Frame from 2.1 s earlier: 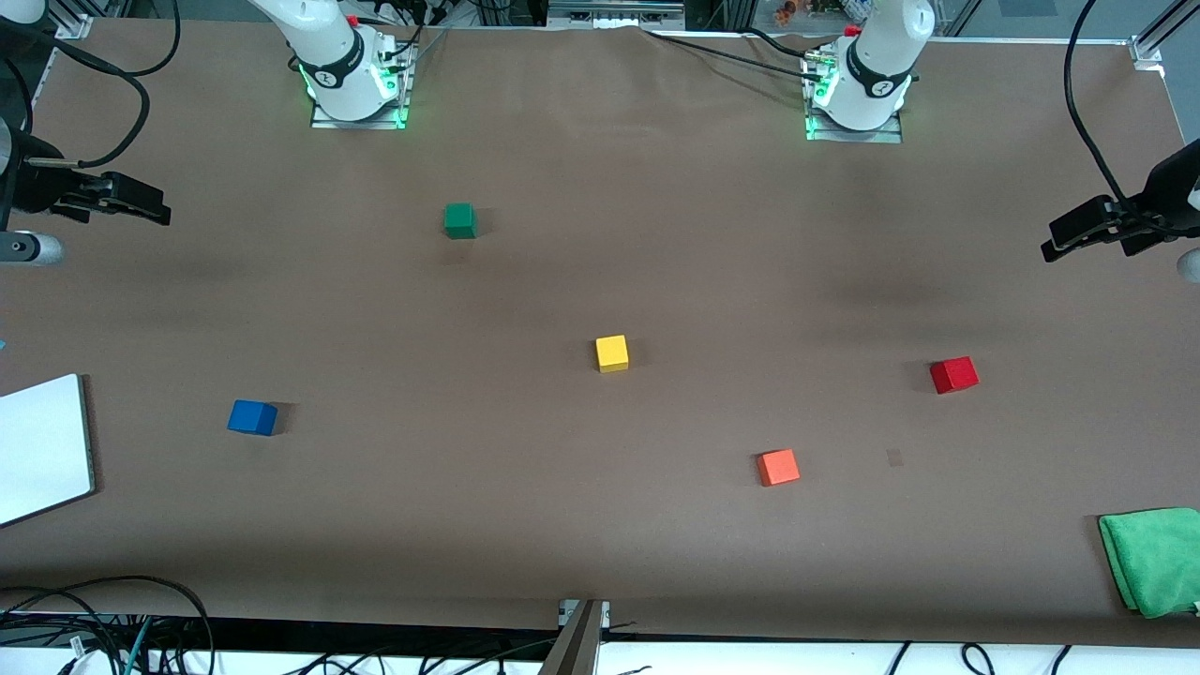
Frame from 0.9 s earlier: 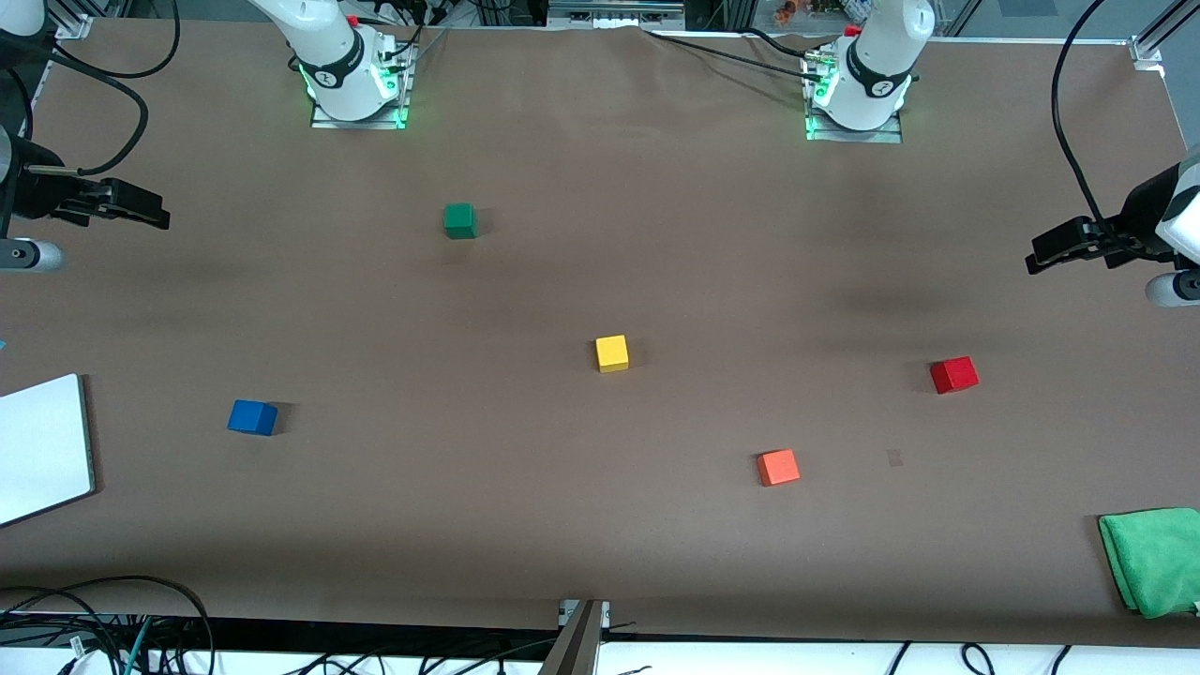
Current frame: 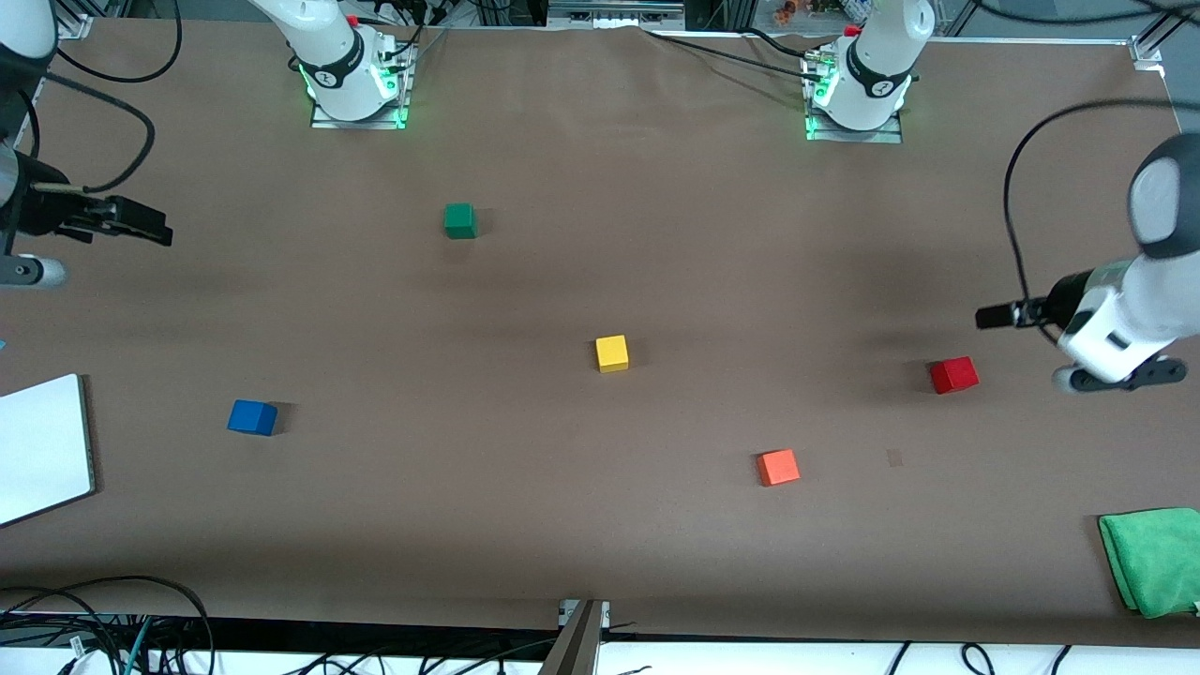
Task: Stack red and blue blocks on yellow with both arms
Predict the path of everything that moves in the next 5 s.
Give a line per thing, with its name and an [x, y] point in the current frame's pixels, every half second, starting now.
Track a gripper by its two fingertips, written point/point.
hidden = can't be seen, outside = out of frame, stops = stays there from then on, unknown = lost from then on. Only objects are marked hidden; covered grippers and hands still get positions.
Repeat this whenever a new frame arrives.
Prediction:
red block: [954, 375] [954, 375] [954, 375] [953, 374] [951, 372] [904, 379] [841, 389] [762, 372] [675, 342] hidden hidden
blue block: [253, 418] [253, 418] [253, 418] [253, 418] [253, 418] [253, 418] [253, 418] [254, 421] [255, 425] [263, 413] [254, 384]
robot's left gripper: [982, 320]/[1045, 313] [967, 362]/[1023, 351] [955, 381]/[1006, 370] [938, 383]/[986, 370] [940, 378]/[972, 370] [932, 379]/[962, 374] [830, 382]/[862, 383] [736, 380]/[766, 384] [662, 339]/[692, 342] [619, 319]/[649, 316] [610, 325]/[639, 320]
robot's right gripper: [92, 236]/[166, 239] [112, 276]/[181, 279] [125, 306]/[190, 311] [158, 349]/[218, 354] [190, 390]/[245, 394] [205, 411]/[256, 417] [212, 412]/[262, 417] [229, 414]/[259, 416] [234, 422]/[265, 424] [241, 414]/[274, 413] [232, 380]/[268, 377]

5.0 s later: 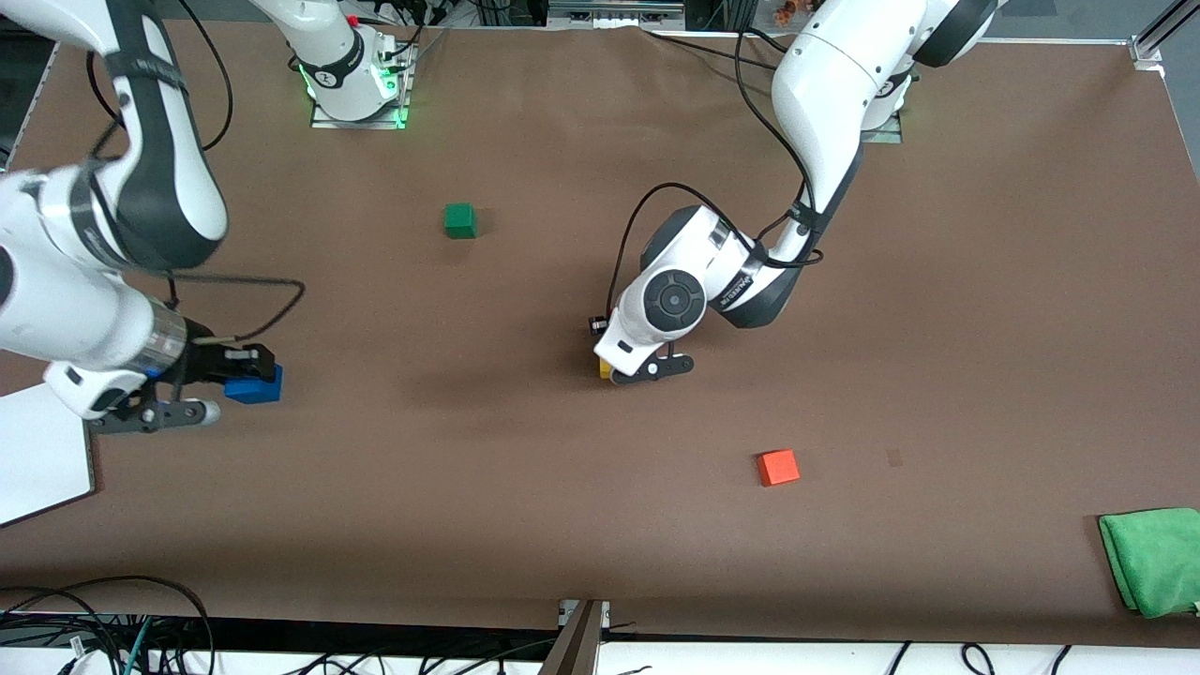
blue block: [253, 383] [252, 347] [280, 345] [301, 341] [326, 337] [333, 336] [334, 336] [363, 331] [422, 333] [523, 332] [568, 330]
robot's left gripper: [610, 326]/[639, 321] [613, 337]/[642, 331] [613, 348]/[643, 343] [604, 355]/[633, 351] [599, 351]/[629, 348] [601, 353]/[631, 349] [593, 353]/[638, 348] [605, 372]/[656, 364] [674, 391]/[727, 375] [765, 355]/[827, 340] [895, 266]/[968, 251]
robot's right gripper: [231, 379]/[267, 375] [229, 342]/[270, 337] [256, 340]/[296, 335] [277, 337]/[316, 330] [302, 331]/[342, 325] [309, 329]/[349, 323] [310, 329]/[349, 324] [349, 326]/[388, 323] [397, 333]/[434, 331] [509, 337]/[543, 335] [553, 334]/[586, 333]

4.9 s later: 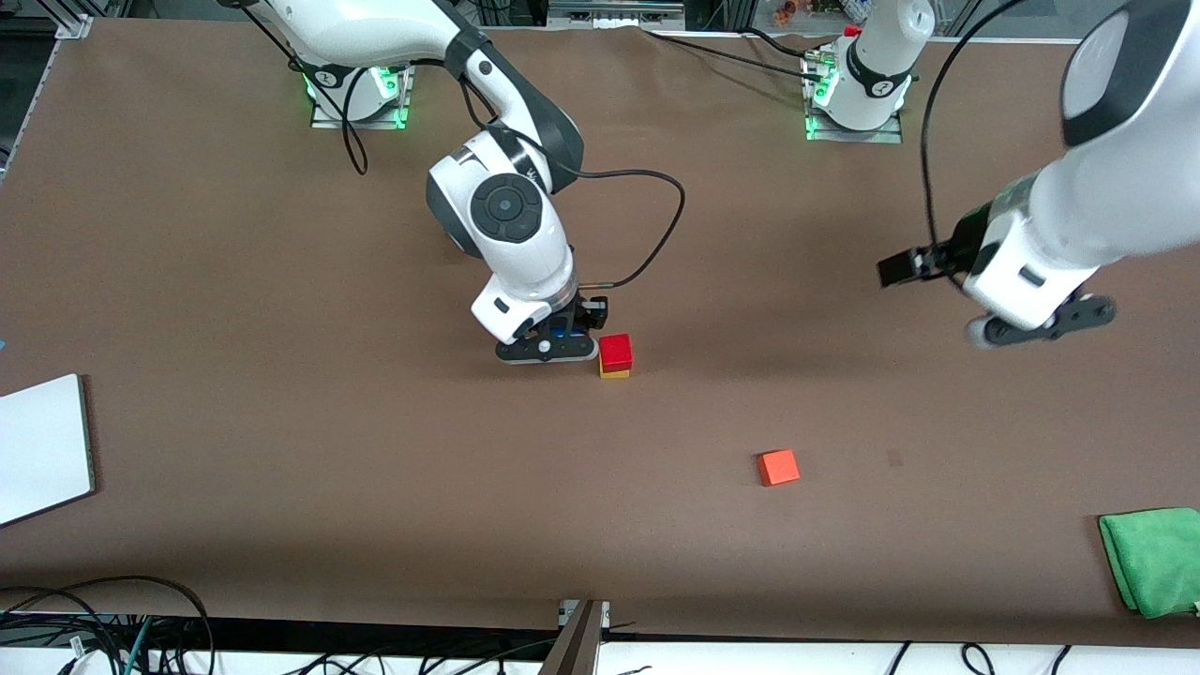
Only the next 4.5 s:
blue block: [568, 330] hidden hidden [609, 349] stops
robot's left gripper: [884, 278]/[954, 263] [963, 221]/[1041, 207] [974, 266]/[1044, 260] [978, 268]/[1049, 264] [990, 268]/[1062, 263] [995, 272]/[1067, 266] [998, 272]/[1069, 266] [998, 272]/[1069, 266] [1006, 271]/[1077, 269] [1009, 273]/[1080, 271]
robot's right gripper: [549, 336]/[582, 334] [584, 330]/[616, 330] [591, 336]/[622, 335] [594, 344]/[626, 344] [588, 344]/[630, 343] [546, 329]/[603, 330] [423, 340]/[489, 335] [248, 329]/[319, 322] [147, 298]/[219, 298] [92, 260]/[169, 263]

